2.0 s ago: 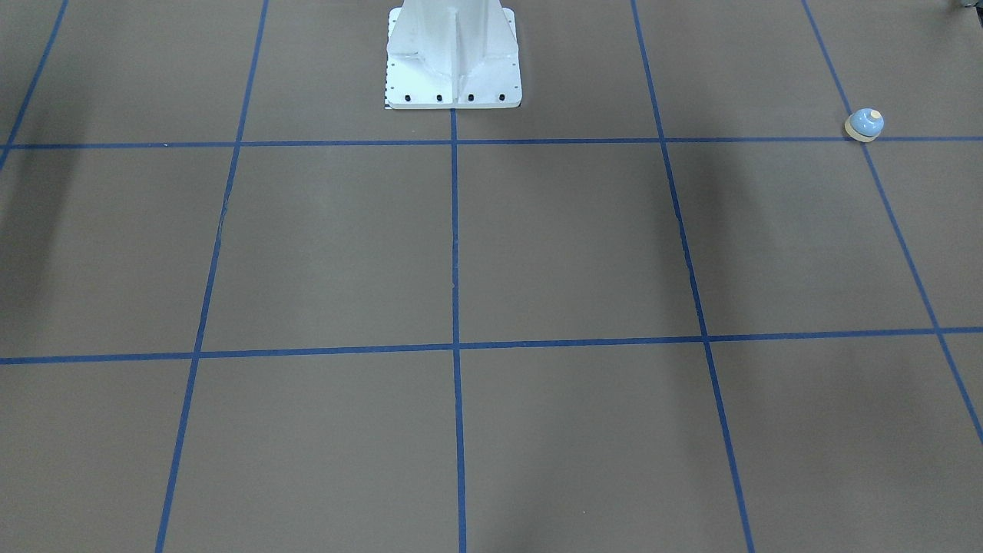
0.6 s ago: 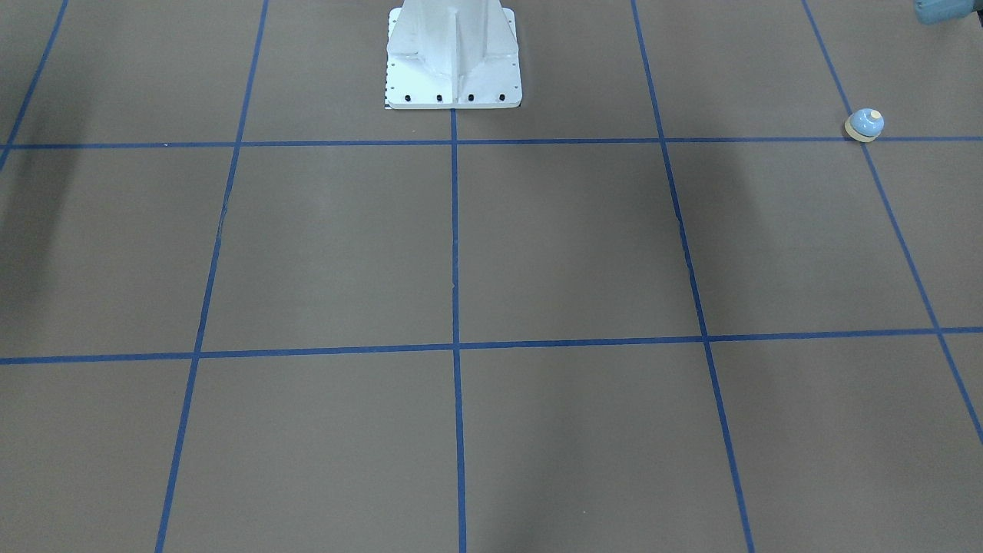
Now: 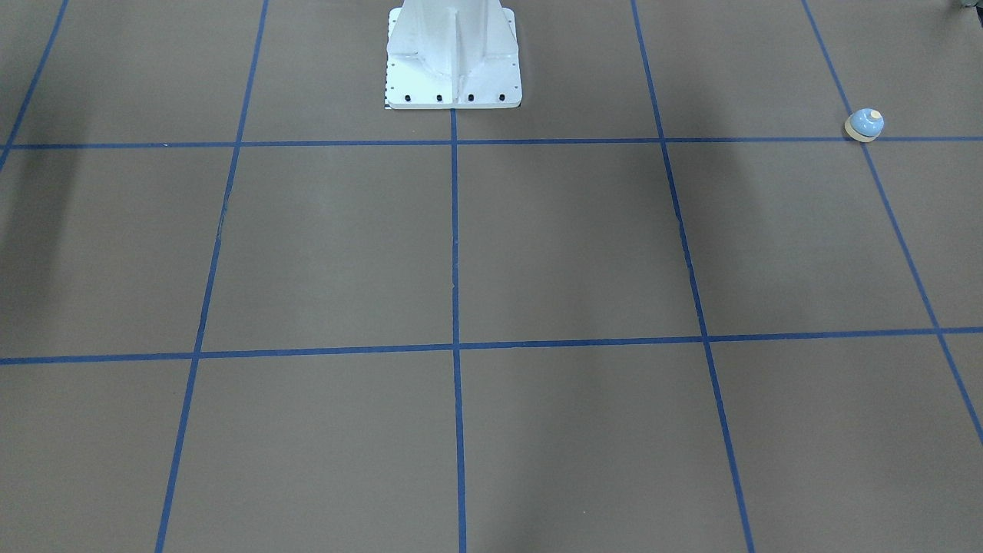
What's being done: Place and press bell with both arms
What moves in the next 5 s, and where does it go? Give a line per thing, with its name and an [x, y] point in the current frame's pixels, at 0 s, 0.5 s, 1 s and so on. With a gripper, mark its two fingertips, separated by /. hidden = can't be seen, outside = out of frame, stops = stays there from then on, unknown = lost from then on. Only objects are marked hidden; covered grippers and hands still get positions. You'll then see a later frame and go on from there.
robot's left gripper: outside outside [917, 71]/[920, 121] [877, 75]/[893, 118] [868, 89]/[885, 129] [865, 101]/[882, 140] [866, 102]/[884, 140] [862, 101]/[881, 139] stops

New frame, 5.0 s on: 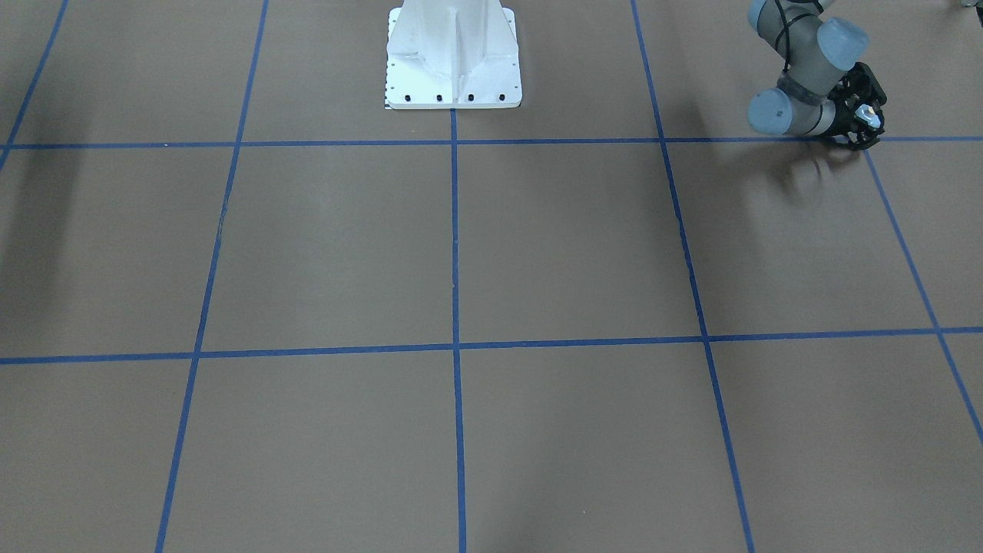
light blue bell: [865, 124] [882, 144] [907, 171] [931, 198] [871, 273] [738, 333] [588, 334] [505, 337] [463, 339] stops
robot's left gripper: [862, 102]/[879, 133] [870, 96]/[882, 122] [898, 72]/[903, 103] [943, 154]/[938, 190] [914, 284]/[891, 318] [743, 348]/[702, 359] [604, 354]/[561, 349] [520, 347]/[479, 339] [476, 359]/[436, 354] [478, 362]/[439, 357] [467, 350]/[429, 344]

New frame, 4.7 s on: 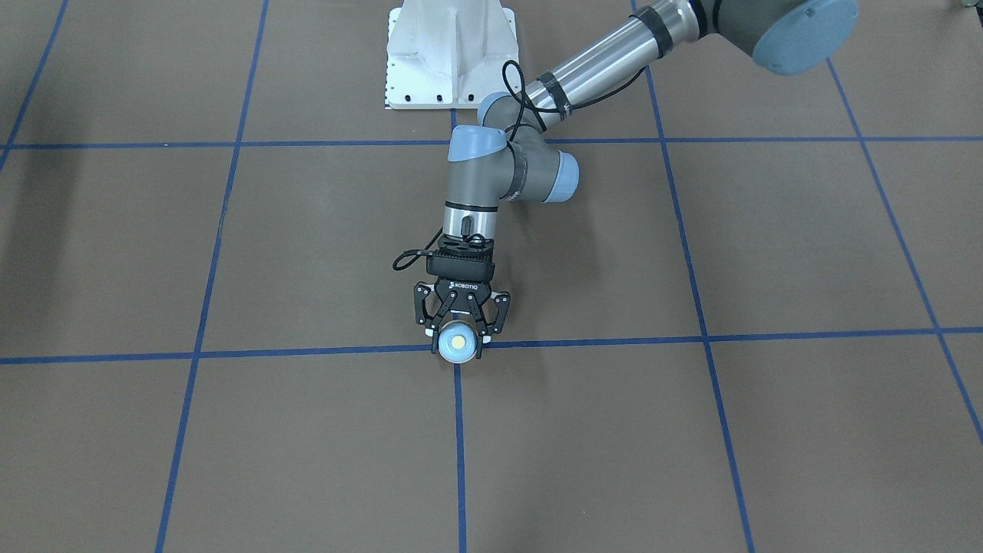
robot's left gripper: [475, 358]/[436, 353] [468, 346]/[424, 340] [478, 357]/[419, 349] [567, 417]/[502, 412] [702, 421]/[635, 414] [800, 390]/[731, 380] [839, 373]/[771, 361] stops
robot's right gripper: outside outside outside outside [51, 296]/outside [205, 314]/[160, 314] [326, 304]/[326, 304] [388, 301]/[388, 301] [419, 311]/[419, 311] [431, 318]/[431, 318] [440, 320]/[440, 320]

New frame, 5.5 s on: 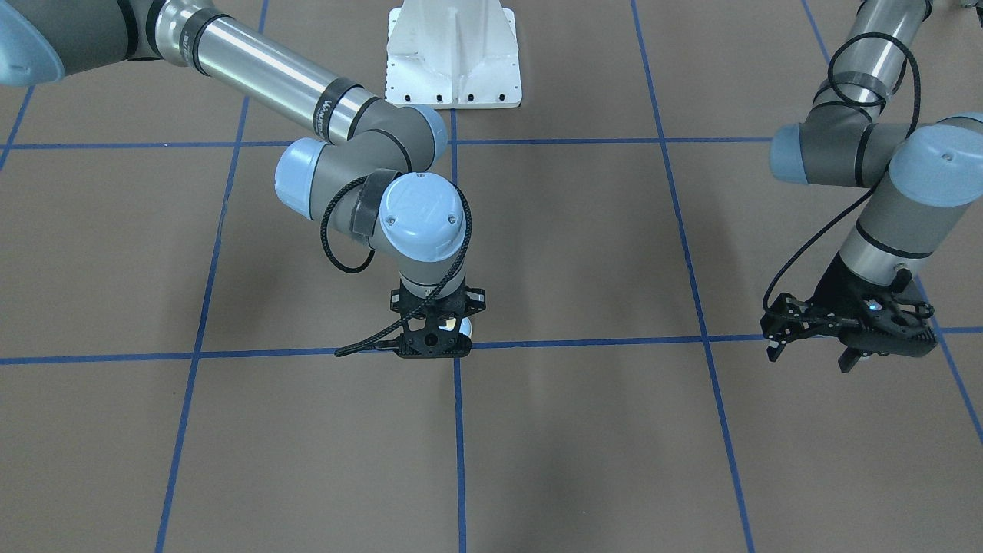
robot's left gripper: [839, 368]/[773, 357] [838, 371]/[772, 360] [838, 371]/[772, 361] [838, 371]/[772, 361] [838, 371]/[772, 361] [840, 369]/[774, 359] [857, 364]/[791, 353] [968, 349]/[895, 334] outside outside outside
robot's right gripper: [444, 320]/[444, 320] [444, 323]/[444, 323] [447, 326]/[447, 326] [448, 325]/[448, 325] [458, 325]/[458, 325] [454, 312]/[439, 311] [325, 306]/[265, 304] [124, 297]/[47, 307] outside outside outside

